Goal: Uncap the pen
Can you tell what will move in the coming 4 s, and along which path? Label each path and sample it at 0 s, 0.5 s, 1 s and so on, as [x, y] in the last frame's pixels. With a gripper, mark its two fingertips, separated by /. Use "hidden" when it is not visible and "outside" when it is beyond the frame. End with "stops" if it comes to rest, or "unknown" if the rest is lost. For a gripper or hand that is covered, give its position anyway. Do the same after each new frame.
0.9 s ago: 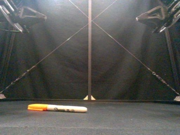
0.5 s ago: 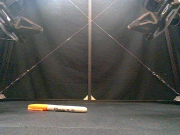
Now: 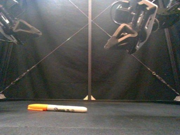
orange-capped Sharpie marker: [57, 108] [57, 108] [57, 108] [58, 104] [60, 84] [62, 64] [64, 47] [64, 46] [64, 45]
robot's left gripper: [35, 31]/[35, 30] [36, 33]/[34, 30] [35, 35]/[33, 33] [35, 35]/[33, 33] [35, 35]/[33, 33] [39, 38]/[33, 27] [45, 39]/[40, 27] [47, 43]/[43, 30] [48, 41]/[45, 30]
robot's right gripper: [110, 40]/[109, 41] [95, 62]/[94, 75] [78, 84]/[81, 91] [73, 93]/[77, 98] [75, 98]/[76, 99] [81, 58]/[81, 60] [77, 45]/[77, 48] [75, 40]/[75, 43] [75, 41]/[75, 43]

